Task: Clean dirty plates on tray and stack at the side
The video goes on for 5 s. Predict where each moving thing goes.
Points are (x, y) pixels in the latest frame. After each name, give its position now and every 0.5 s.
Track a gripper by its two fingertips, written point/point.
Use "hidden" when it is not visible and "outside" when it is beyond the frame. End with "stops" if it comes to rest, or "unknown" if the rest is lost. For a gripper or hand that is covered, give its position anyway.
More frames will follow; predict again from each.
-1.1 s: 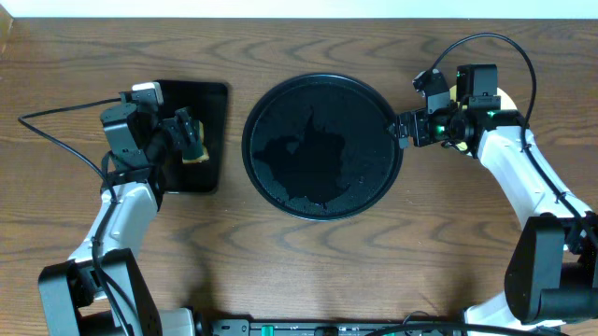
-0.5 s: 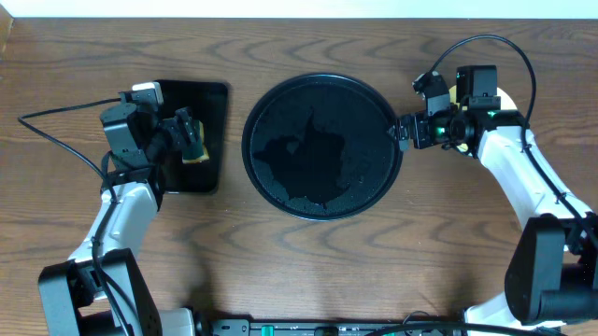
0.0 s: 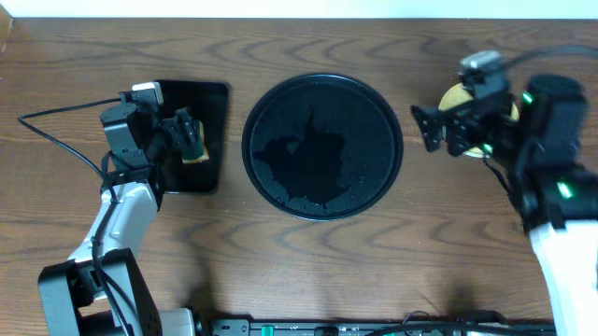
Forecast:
robot's left gripper: (153, 114)/(189, 109) (153, 114)/(189, 109) (153, 114)/(189, 109) (153, 114)/(189, 109) (153, 114)/(189, 109) (153, 114)/(189, 109) (153, 114)/(189, 109) (158, 128)/(199, 127) (164, 178)/(206, 179) (160, 173)/(207, 178) (174, 182)/(217, 187)
robot's right gripper: (415, 108)/(464, 87) (464, 156)/(536, 139) (452, 181)/(513, 173) (436, 190)/(489, 183) (433, 194)/(484, 187) stops

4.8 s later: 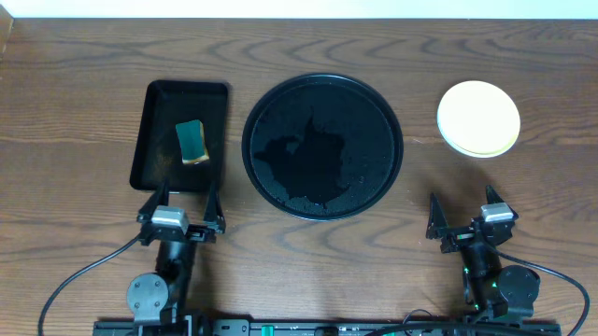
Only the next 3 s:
robot's left gripper: (170, 178)/(214, 183) (181, 188)/(222, 193) stops

